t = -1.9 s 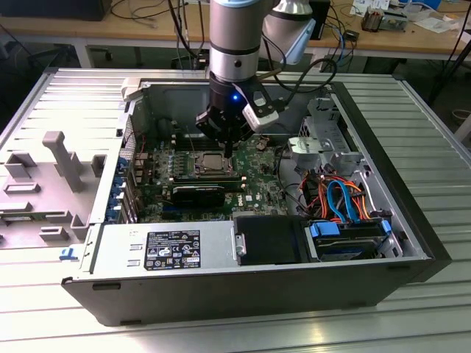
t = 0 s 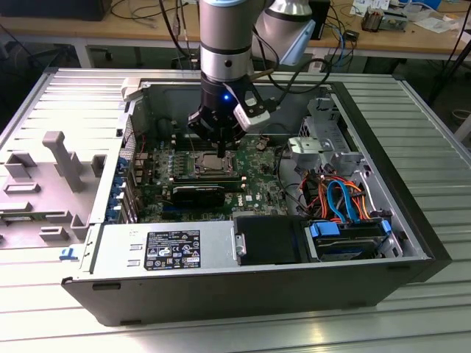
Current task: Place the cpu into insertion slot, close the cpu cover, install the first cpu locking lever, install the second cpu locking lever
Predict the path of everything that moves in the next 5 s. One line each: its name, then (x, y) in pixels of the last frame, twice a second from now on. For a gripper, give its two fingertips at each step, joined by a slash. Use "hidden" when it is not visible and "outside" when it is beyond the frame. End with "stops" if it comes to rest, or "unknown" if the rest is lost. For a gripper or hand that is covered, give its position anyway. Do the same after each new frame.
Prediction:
gripper: (221, 154)/(221, 154) (220, 154)/(220, 154) (220, 153)/(220, 153) (218, 153)/(218, 153) (215, 153)/(214, 153) (212, 153)/(212, 153) (209, 153)/(209, 153) (206, 153)/(206, 153) (204, 153)/(203, 153) (201, 153)/(200, 153) (199, 153)/(198, 153)

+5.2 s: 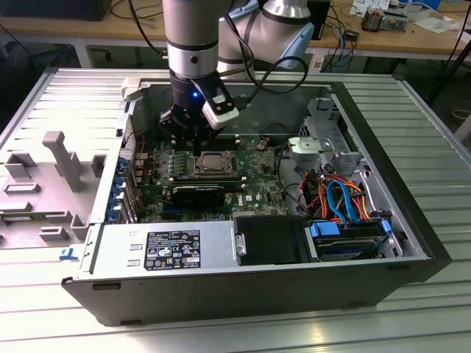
gripper: (198, 153)/(198, 153) (195, 153)/(195, 153) (193, 153)/(192, 153) (190, 153)/(190, 153) (188, 153)/(188, 153) (187, 153)/(186, 153) stops

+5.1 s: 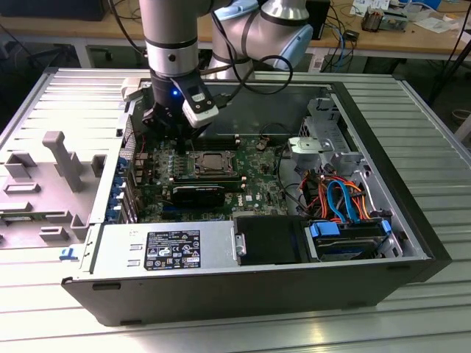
metal CPU locking lever: (191, 140) (191, 140) (191, 140) (191, 140) (191, 140) (191, 140) (191, 140) (191, 139) (193, 139) (198, 140) (206, 143)
gripper: (183, 151)/(183, 151) (182, 149)/(182, 149) (181, 146)/(180, 146) (181, 142)/(180, 142) (180, 140)/(180, 140) (180, 137)/(180, 137) (181, 134)/(181, 134) (185, 134)/(185, 134) (190, 135)/(190, 135) stops

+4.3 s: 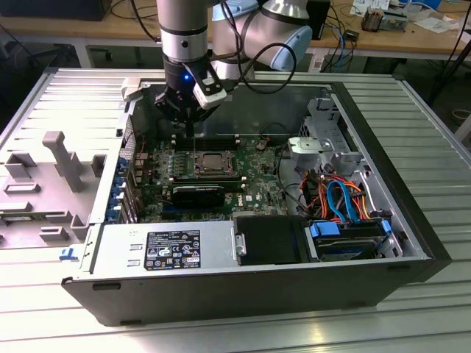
metal CPU locking lever: (194, 138) (203, 141) (208, 143) stops

